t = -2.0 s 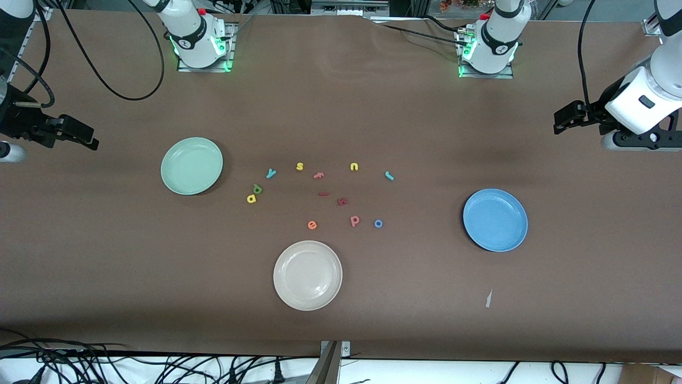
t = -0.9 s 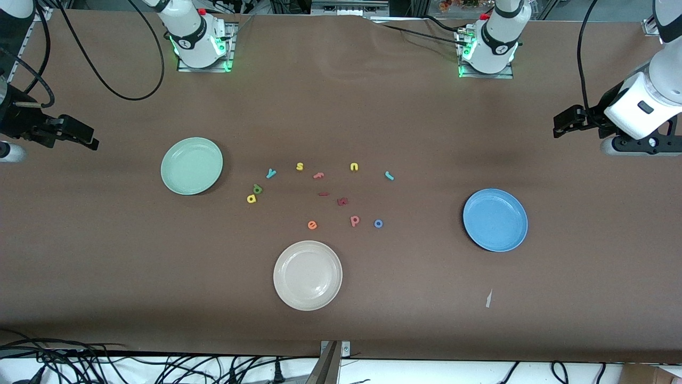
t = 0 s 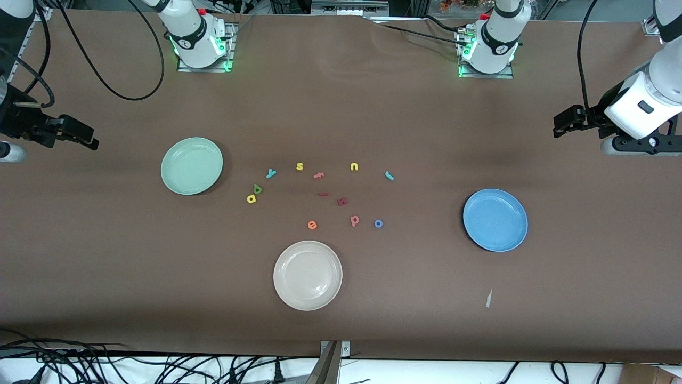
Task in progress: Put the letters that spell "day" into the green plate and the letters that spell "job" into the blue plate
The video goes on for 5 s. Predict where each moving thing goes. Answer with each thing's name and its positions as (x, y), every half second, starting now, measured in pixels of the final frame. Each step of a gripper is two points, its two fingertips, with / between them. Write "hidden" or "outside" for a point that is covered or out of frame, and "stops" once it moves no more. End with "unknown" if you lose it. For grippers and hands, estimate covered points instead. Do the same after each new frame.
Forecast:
robot's left gripper: (555, 133)/(598, 134) (555, 133)/(597, 134) (550, 141)/(592, 142) (547, 142)/(588, 143) (532, 147)/(572, 149) (513, 154)/(550, 158) (451, 165)/(483, 172) (410, 162)/(439, 169) (387, 169)/(414, 178) (381, 164)/(405, 176) (379, 168)/(403, 180)
robot's right gripper: (56, 144)/(96, 146) (56, 144)/(96, 146) (56, 144)/(96, 146) (56, 144)/(96, 146) (56, 144)/(96, 146) (57, 144)/(96, 146) (57, 144)/(97, 146) (58, 145)/(97, 147) (59, 144)/(98, 146) (69, 144)/(108, 145) (129, 170)/(165, 173)

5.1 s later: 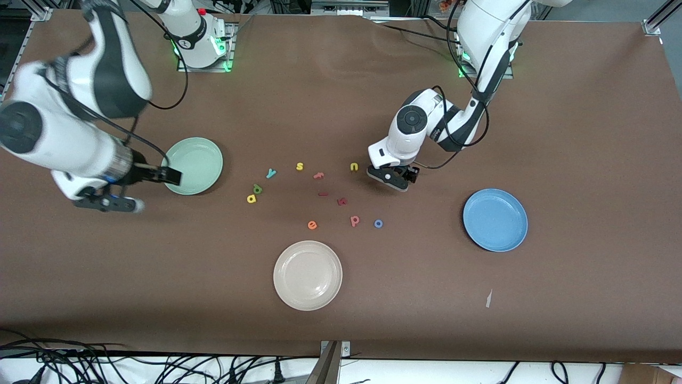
yellow letter a: (252, 198) (252, 198) hidden hidden hidden hidden hidden hidden hidden hidden (189, 158)
robot's left gripper: (380, 169)/(403, 180) (383, 172)/(398, 180) (385, 174)/(394, 178) (404, 191)/(414, 194) (457, 207)/(468, 209) (480, 208)/(492, 211) (466, 210)/(495, 218) (406, 205)/(435, 213) (376, 211)/(405, 216) (373, 220)/(401, 224) (365, 219)/(392, 222)
robot's right gripper: (143, 178)/(178, 182) (215, 188)/(243, 199) (239, 190)/(260, 203) (241, 192)/(259, 204) (245, 195)/(258, 205) (249, 200)/(255, 205) (213, 197)/(221, 202) (175, 177)/(184, 180) (179, 160)/(195, 166) (204, 167)/(228, 178) (236, 179)/(260, 192)

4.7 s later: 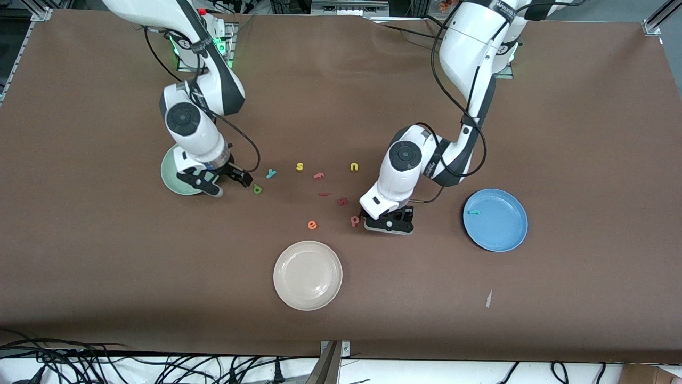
green letter d: (257, 189) hidden hidden hidden hidden hidden hidden (209, 164) stops
robot's left gripper: (369, 220)/(396, 224) (366, 219)/(391, 222) (367, 219)/(388, 221) (373, 222)/(381, 223) (390, 233)/(398, 234) (463, 234)/(471, 235) (480, 222)/(495, 224) (446, 222)/(469, 225) (388, 220)/(410, 219) (360, 223)/(378, 217) (352, 226)/(369, 218)
robot's right gripper: (220, 173)/(245, 185) (244, 180)/(266, 194) (251, 186)/(263, 194) (254, 188)/(262, 193) (230, 189)/(240, 193) (199, 165)/(210, 168) (195, 160)/(222, 170) (247, 166)/(268, 183) (268, 165)/(285, 182) (269, 167)/(281, 179) (267, 173)/(272, 178)

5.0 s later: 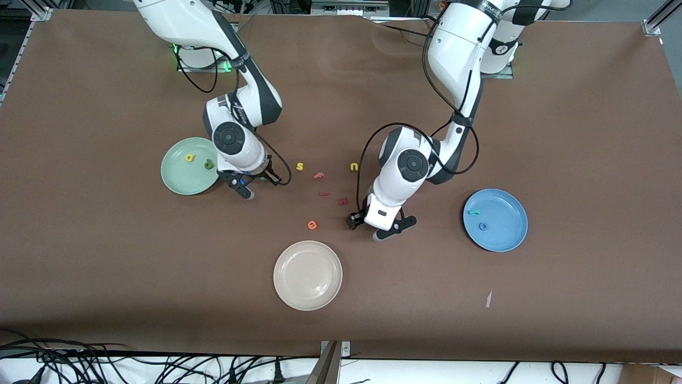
robot's left gripper: (351, 226)/(369, 218) (345, 219)/(362, 213) (348, 220)/(365, 214) (348, 220)/(366, 216) (356, 224)/(371, 220) (361, 223)/(366, 222) (366, 221)/(366, 221) (382, 222)/(382, 222) (438, 229)/(439, 228) (485, 216)/(486, 215) (484, 213)/(503, 213)
robot's right gripper: (266, 173)/(271, 178) (222, 163)/(228, 167) (187, 151)/(194, 154) (180, 152)/(203, 163) (159, 164)/(189, 173) (95, 163)/(132, 170) (79, 151)/(119, 156) (71, 142)/(110, 145) (70, 128)/(112, 130) (64, 129)/(105, 132) (70, 130)/(111, 132)

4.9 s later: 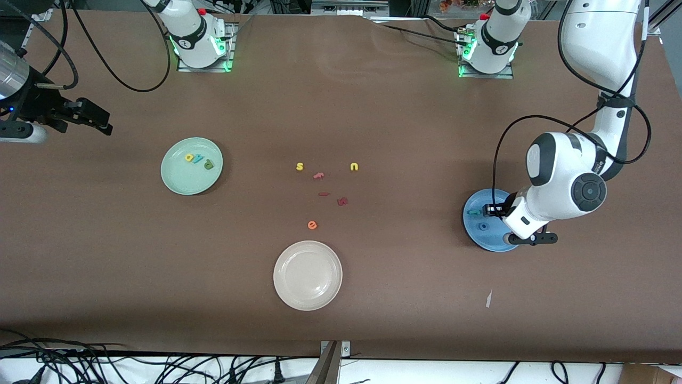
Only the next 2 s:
robot's left gripper: (485, 213)/(500, 213) (489, 209)/(519, 209) (518, 156)/(555, 160) (538, 136)/(582, 140) (564, 132)/(607, 133)

